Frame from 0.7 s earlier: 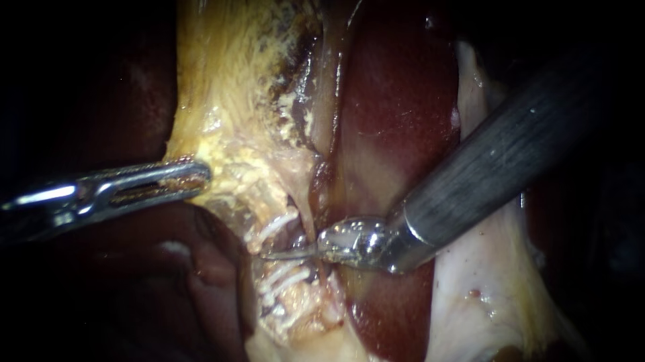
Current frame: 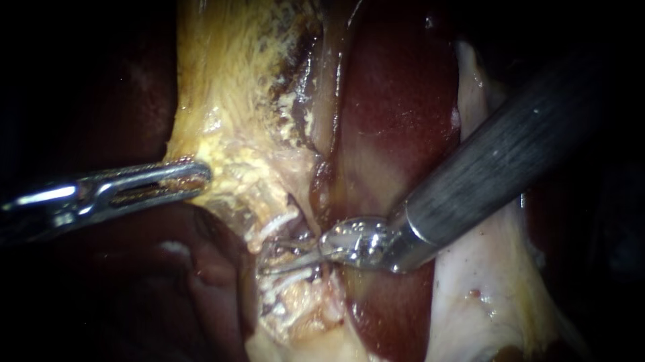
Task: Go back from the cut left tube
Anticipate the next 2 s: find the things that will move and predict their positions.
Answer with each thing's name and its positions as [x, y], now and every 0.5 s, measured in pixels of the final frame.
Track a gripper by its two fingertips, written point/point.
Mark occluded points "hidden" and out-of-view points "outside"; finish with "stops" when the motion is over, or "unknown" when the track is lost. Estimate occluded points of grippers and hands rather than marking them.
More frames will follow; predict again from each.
yellow gallbladder: [249, 109] [249, 109] [250, 109] [255, 108] [279, 103]
left gripper: [208, 167]/[210, 178] [208, 167]/[210, 178] [209, 167]/[211, 178] [217, 165]/[219, 176] [256, 153]/[258, 164]
right gripper: [275, 242]/[260, 273] [309, 222]/[302, 260] [344, 201]/[344, 248] [372, 185]/[379, 238] [378, 182]/[385, 236]

